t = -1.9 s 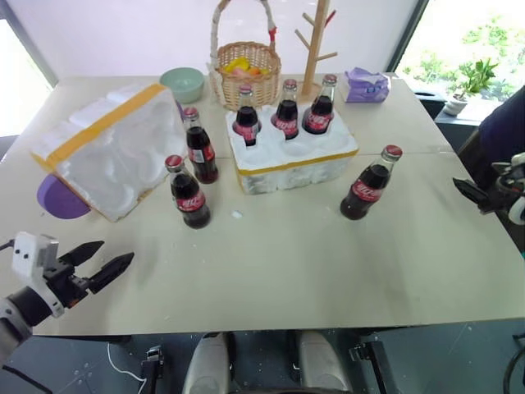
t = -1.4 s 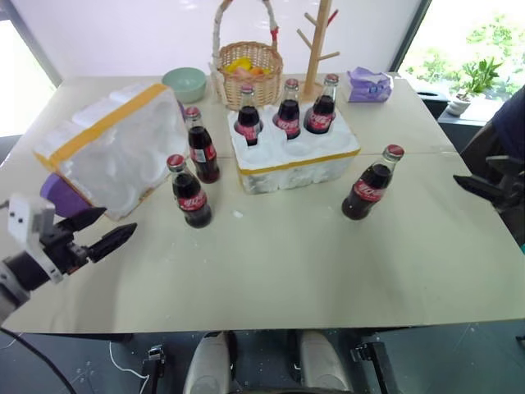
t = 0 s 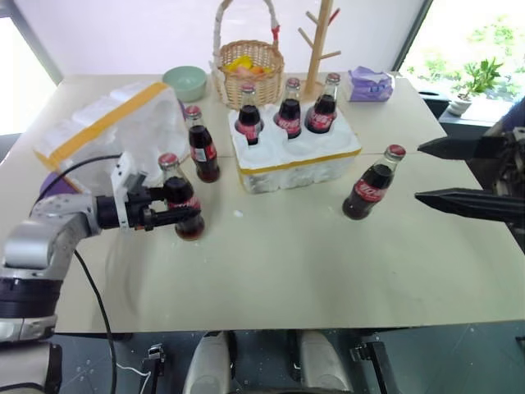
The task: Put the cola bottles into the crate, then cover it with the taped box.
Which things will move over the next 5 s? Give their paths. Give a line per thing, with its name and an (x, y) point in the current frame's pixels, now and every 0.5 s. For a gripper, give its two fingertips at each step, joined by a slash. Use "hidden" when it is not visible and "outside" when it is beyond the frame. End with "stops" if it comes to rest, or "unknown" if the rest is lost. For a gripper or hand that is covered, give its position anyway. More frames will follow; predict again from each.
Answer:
glass cola bottle: (182, 200) (280, 98) (311, 114) (309, 128) (305, 133) (305, 133) (305, 133) (310, 133) (311, 133) (309, 132) (306, 133)
glass cola bottle: (201, 149) (208, 145) (208, 145) (208, 145) (208, 145) (208, 145) (208, 145) (210, 115) (231, 110) (262, 127) (262, 135)
glass cola bottle: (368, 185) (377, 186) stops
white foam box with yellow tape: (115, 149) (120, 144) (122, 143) (120, 143) (124, 144) (123, 144) (122, 144) (127, 143) (126, 143) stops
left gripper: (185, 190)/(201, 211) (284, 94)/(304, 110) (314, 115)/(329, 130) (287, 120)/(301, 141) (235, 133)/(251, 157) (216, 138)/(237, 156) (201, 144)/(226, 157) (213, 119)/(232, 135) (237, 117)/(252, 134) (262, 131)/(277, 150) (230, 111)/(242, 136)
right gripper: (417, 148)/(414, 195) (416, 144)/(406, 189) (422, 149)/(406, 189) (413, 154)/(397, 192) (403, 157)/(386, 193) (400, 153)/(381, 188) (398, 150)/(378, 183) (398, 154)/(380, 187) (400, 160)/(382, 192) (403, 165)/(383, 196) (415, 189)/(389, 213)

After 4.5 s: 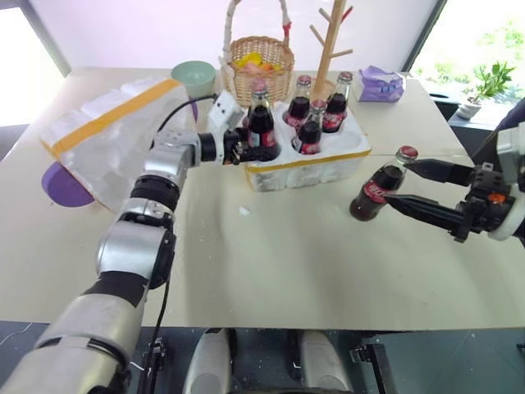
glass cola bottle: (262, 127) (262, 135) (262, 139) (262, 139) (261, 138) (258, 137) (258, 137) (254, 137) (258, 137) (262, 137) (262, 137)
glass cola bottle: (381, 187) (378, 187) (377, 186) (370, 186) (359, 171) (345, 131) (336, 122) (334, 125) (340, 126) stops
white foam box with yellow tape: (122, 143) (122, 144) (122, 144) (120, 145) (117, 145) (113, 145) (112, 145) (108, 146) (114, 144) (120, 142) (116, 116)
left gripper: (262, 131)/(277, 150) (230, 111)/(242, 136) (225, 143)/(232, 174) (228, 166)/(235, 200) (223, 161)/(233, 194) (216, 156)/(228, 188) (210, 147)/(225, 179) (98, 146)/(117, 182) (24, 163)/(45, 196) (54, 172)/(68, 196) (73, 150)/(81, 169)
right gripper: (403, 165)/(383, 196) (415, 189)/(389, 213) (405, 192)/(376, 208) (381, 183)/(355, 194) (364, 167)/(342, 177) (345, 134)/(326, 146) (348, 119)/(323, 131) (386, 108)/(368, 136) (396, 101)/(387, 142) (389, 116)/(379, 158) (391, 129)/(378, 170)

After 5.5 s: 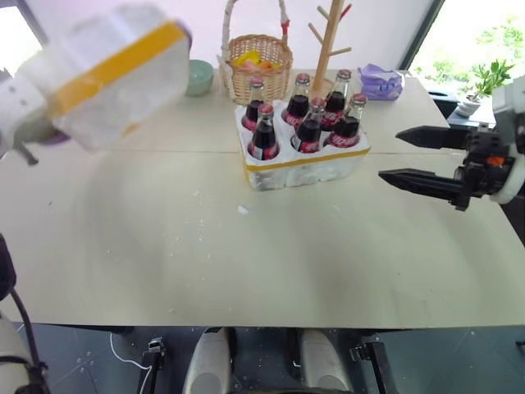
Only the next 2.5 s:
white foam box with yellow tape: (110, 74) (241, 28) (304, 52) (311, 76) (310, 98) (308, 111)
left gripper: (70, 115)/(75, 133) (174, 31)/(178, 51) (232, 43)/(234, 62) (217, 76)/(219, 98) (190, 110)/(192, 137) (162, 136)/(179, 166)
right gripper: (395, 135)/(378, 173) (407, 141)/(387, 175) (416, 145)/(393, 175) stops

